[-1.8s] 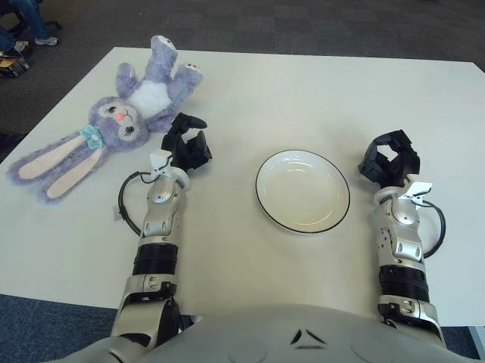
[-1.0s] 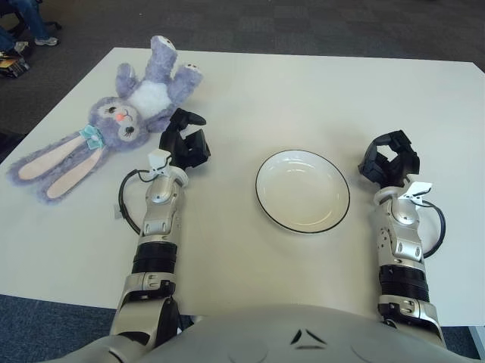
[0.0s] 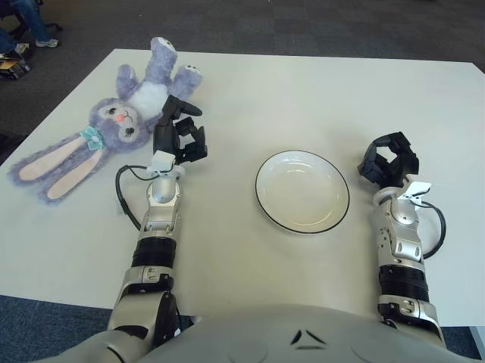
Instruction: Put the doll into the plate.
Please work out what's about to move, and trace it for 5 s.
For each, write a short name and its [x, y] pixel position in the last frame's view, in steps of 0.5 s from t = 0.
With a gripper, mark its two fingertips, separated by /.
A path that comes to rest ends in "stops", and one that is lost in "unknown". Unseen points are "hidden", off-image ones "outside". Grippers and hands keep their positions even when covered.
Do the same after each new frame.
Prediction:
left gripper: [192, 128]/[201, 113] [186, 134]/[179, 113] [177, 136]/[152, 99] [161, 132]/[118, 75] [148, 129]/[92, 66] [141, 126]/[83, 62] [142, 128]/[92, 68] [147, 129]/[105, 75] [154, 129]/[116, 80] [161, 129]/[125, 84] [160, 129]/[125, 84]

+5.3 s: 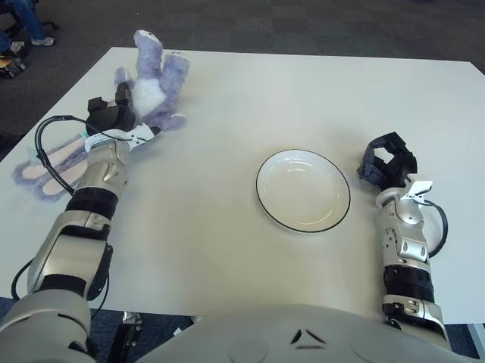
purple plush bunny doll: [117, 116] [116, 114] [116, 113] [116, 113] [117, 113] [117, 113] [118, 113] [120, 115] [123, 116] [126, 115] [131, 113]
left gripper: [159, 129]/[125, 84] [157, 132]/[124, 87] [156, 135]/[125, 86] [154, 138]/[127, 85] [153, 137]/[127, 85] [154, 134]/[128, 86] [154, 131]/[129, 87] [157, 127]/[128, 87] [160, 125]/[134, 89] [161, 124]/[140, 91] [163, 122]/[144, 91]

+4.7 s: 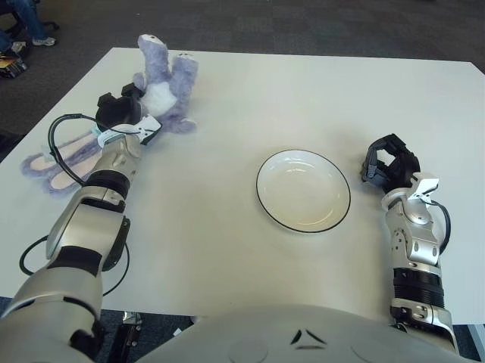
purple plush bunny doll: [127, 115] [133, 113] [139, 110] [145, 106] [152, 99] [162, 91] [175, 84] [196, 80] [223, 80] [253, 91] [277, 105]
left gripper: [161, 123]/[142, 92] [164, 121]/[146, 90] [167, 119]/[151, 88] [170, 116]/[155, 85] [174, 110]/[159, 77] [181, 107]/[166, 71] [190, 104]/[176, 65] [204, 103]/[194, 60] [225, 105]/[219, 60] [247, 114]/[248, 70] [264, 126]/[270, 83]

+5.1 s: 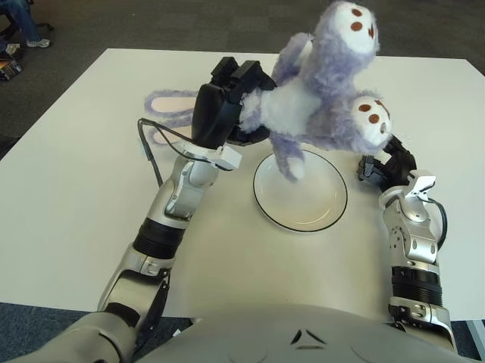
purple plush bunny doll: [282, 108] [287, 122] [291, 129] [294, 133] [297, 138] [301, 144] [304, 152] [308, 159] [309, 163] stops
left gripper: [268, 129]/[274, 86] [273, 143]/[283, 103] [277, 150]/[288, 112] [280, 153]/[291, 116] [282, 156]/[294, 119] [286, 160]/[297, 118] [290, 164]/[300, 112] [295, 169]/[304, 107] [296, 168]/[305, 104] [296, 167]/[305, 101] [280, 154]/[282, 86]

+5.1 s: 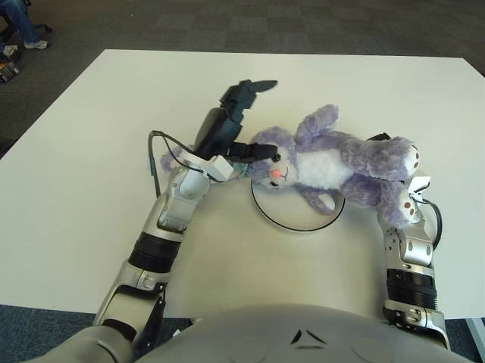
left gripper: [277, 150]/[277, 82] [253, 126]/[243, 65] [226, 100]/[211, 46] [214, 96]/[203, 54] [197, 106]/[203, 83] [190, 109]/[199, 100] [196, 122]/[204, 115] [200, 127]/[208, 121] [204, 130]/[213, 124] stops

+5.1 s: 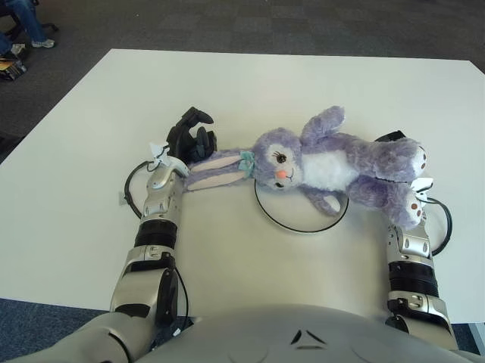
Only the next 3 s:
right gripper: [375, 146]/[377, 141] [387, 145]/[390, 140] stops

